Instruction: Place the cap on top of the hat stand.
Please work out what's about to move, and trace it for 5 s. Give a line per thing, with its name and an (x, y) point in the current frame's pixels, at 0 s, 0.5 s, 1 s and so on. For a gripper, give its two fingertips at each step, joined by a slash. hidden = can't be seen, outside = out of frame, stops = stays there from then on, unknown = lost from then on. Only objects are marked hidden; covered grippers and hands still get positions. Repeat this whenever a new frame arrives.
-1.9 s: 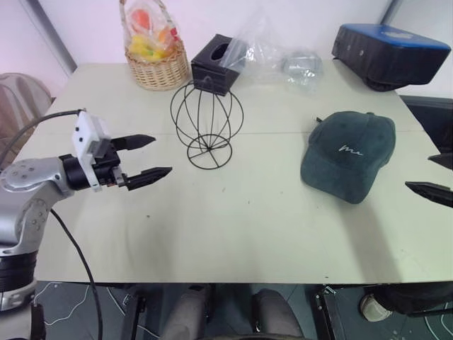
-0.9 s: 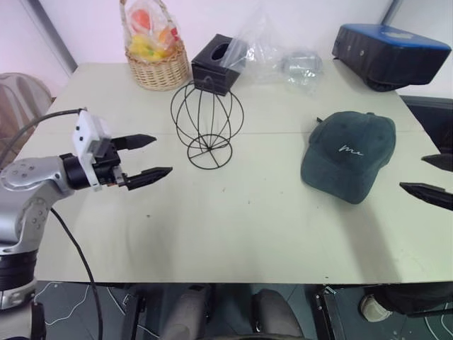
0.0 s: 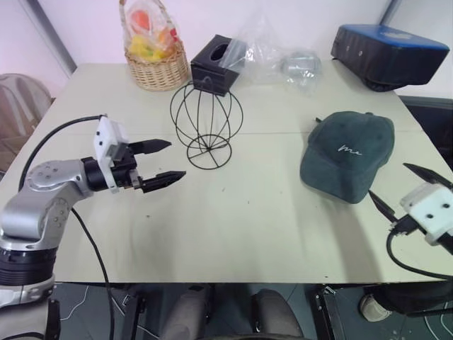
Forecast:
dark green baseball cap: (348, 155) (348, 155) (348, 155) (348, 155) (348, 155) (348, 155) (348, 155) (346, 151) (348, 149) (348, 146) (350, 141)
left gripper: (171, 144)/(186, 172) (170, 147)/(185, 177) (165, 147)/(180, 179) (161, 147)/(176, 179) (157, 148)/(173, 180) (156, 148)/(172, 180) (156, 147)/(173, 179) (158, 143)/(175, 175) (158, 141)/(176, 173) (160, 139)/(178, 172) (161, 138)/(178, 171)
right gripper: (403, 164)/(369, 190) (386, 176)/(356, 199) (378, 191)/(350, 210) (375, 191)/(346, 208) (371, 186)/(343, 202) (369, 181)/(341, 197) (369, 179)/(342, 196) (362, 186)/(356, 190) (364, 184)/(360, 188) (365, 179)/(361, 183) (369, 172)/(365, 176)

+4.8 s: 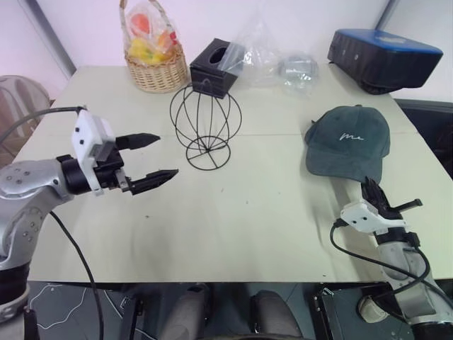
dark green baseball cap: (348, 144) (352, 136) (354, 57) (276, 24) (231, 23) (209, 19) (214, 17) (222, 23) (203, 53) (202, 74) (197, 91)
left gripper: (161, 137)/(178, 171) (161, 138)/(178, 171) (152, 140)/(171, 169) (139, 144)/(159, 170) (139, 142)/(159, 167) (129, 139)/(151, 162) (120, 132)/(144, 154) (125, 130)/(148, 152) (132, 127)/(155, 149) (134, 128)/(156, 151) (132, 130)/(154, 154)
right gripper: (366, 176)/(362, 180) (374, 166)/(369, 170) (382, 101)/(377, 106) (317, 71)/(312, 76) (274, 68)/(269, 73) (246, 62)/(242, 67) (242, 61)/(238, 65) (248, 66)/(243, 71) (230, 90)/(226, 95) (227, 109)/(222, 114) (227, 125)/(223, 131)

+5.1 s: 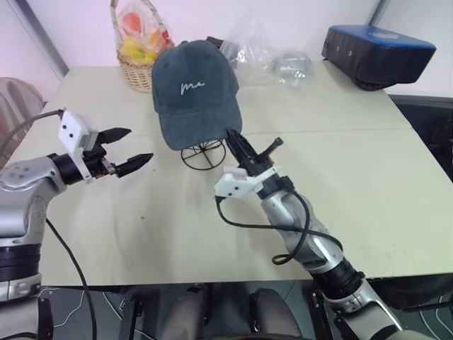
dark green baseball cap: (196, 94) (195, 91) (195, 91) (193, 101) (190, 114) (189, 120) (191, 122) (192, 123) (193, 123) (196, 123) (198, 123)
left gripper: (132, 130)/(154, 154) (130, 129)/(152, 153) (130, 123)/(153, 147) (136, 118)/(158, 143) (143, 116)/(164, 141) (146, 116)/(166, 140) (144, 118)/(164, 143) (142, 120)/(162, 145) (134, 126)/(156, 152) (127, 132)/(150, 159) (119, 138)/(144, 166)
right gripper: (227, 128)/(224, 134) (223, 127)/(220, 132) (221, 127)/(218, 132) (220, 136)/(216, 141) (216, 145)/(213, 150) (218, 152)/(213, 161) (225, 159)/(218, 178) (233, 166)/(222, 196) (254, 154)/(242, 186) (272, 137)/(259, 168) (289, 119)/(276, 150)

